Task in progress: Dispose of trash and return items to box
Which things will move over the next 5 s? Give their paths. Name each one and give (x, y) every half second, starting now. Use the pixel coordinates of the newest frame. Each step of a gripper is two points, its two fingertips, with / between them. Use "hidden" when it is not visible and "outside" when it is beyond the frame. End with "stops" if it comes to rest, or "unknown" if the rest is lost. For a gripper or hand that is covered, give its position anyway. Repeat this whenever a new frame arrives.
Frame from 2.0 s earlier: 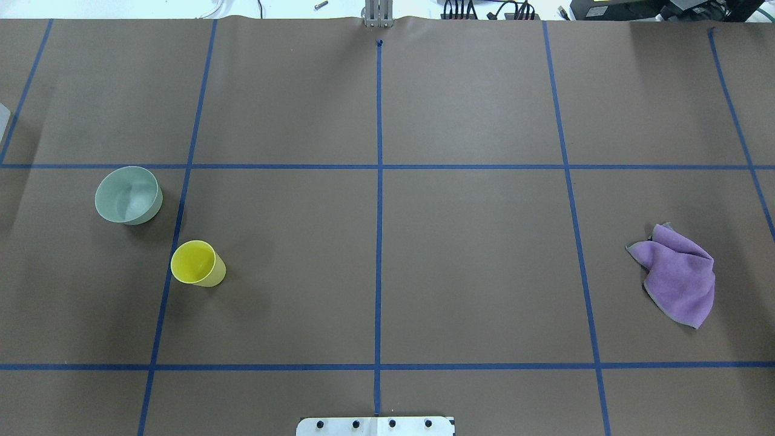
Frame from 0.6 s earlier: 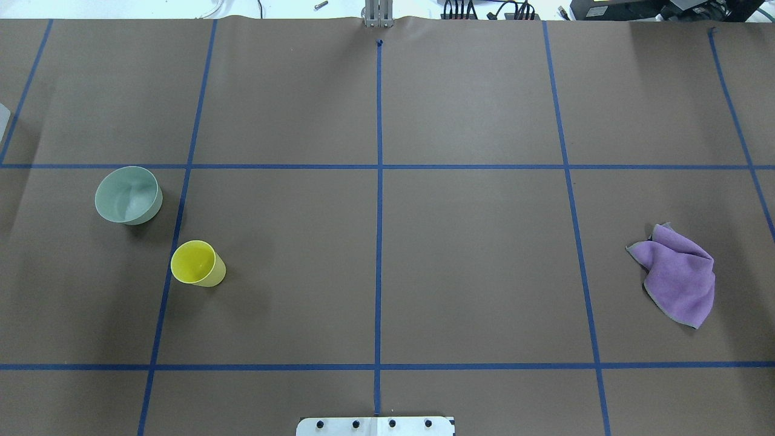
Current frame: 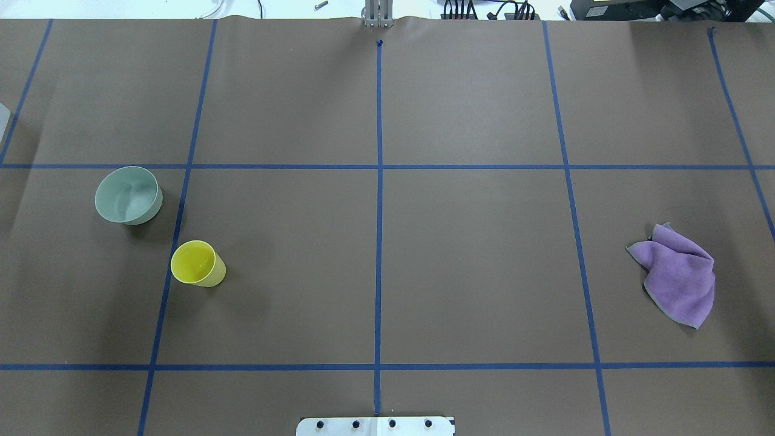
purple cloth: (678, 274) (678, 274) (678, 274) (678, 274) (678, 274) (689, 268) (762, 225) hidden hidden hidden hidden
robot's left gripper: outside outside outside outside outside outside outside outside (8, 174)/(55, 173) (65, 184)/(110, 182) (84, 189)/(127, 188)
robot's right gripper: outside outside (708, 225)/(754, 230) (675, 249)/(720, 251) (670, 268)/(702, 269) (695, 259)/(697, 259) outside outside outside outside outside

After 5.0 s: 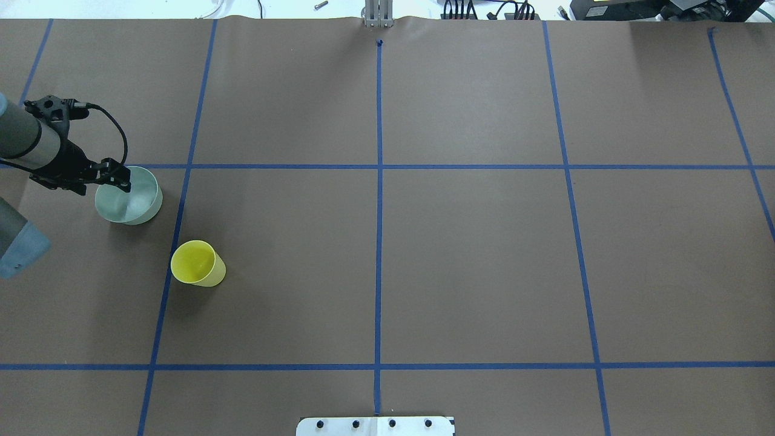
pale green bowl: (128, 195) (115, 179) (102, 163) hidden hidden hidden hidden hidden hidden hidden hidden
robot's left gripper: (84, 189)/(127, 188) (107, 205)/(134, 205) (96, 179)/(97, 179) outside outside outside outside outside outside (36, 203)/(80, 197) (122, 256)/(165, 253)

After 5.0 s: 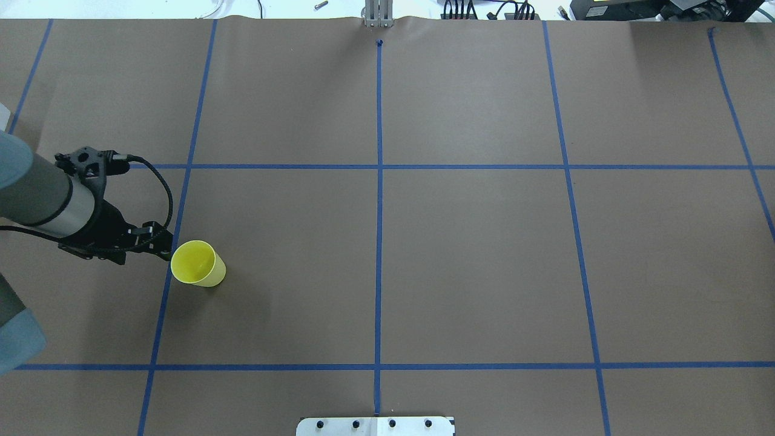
yellow cup: (197, 264) (199, 264) (200, 264) (198, 258) (140, 209) (50, 170) hidden hidden hidden hidden hidden
robot's left gripper: (122, 256)/(165, 253) (148, 262)/(190, 259) (160, 263)/(197, 260) (185, 265)/(191, 264) (131, 213)/(132, 212) outside outside outside outside outside outside

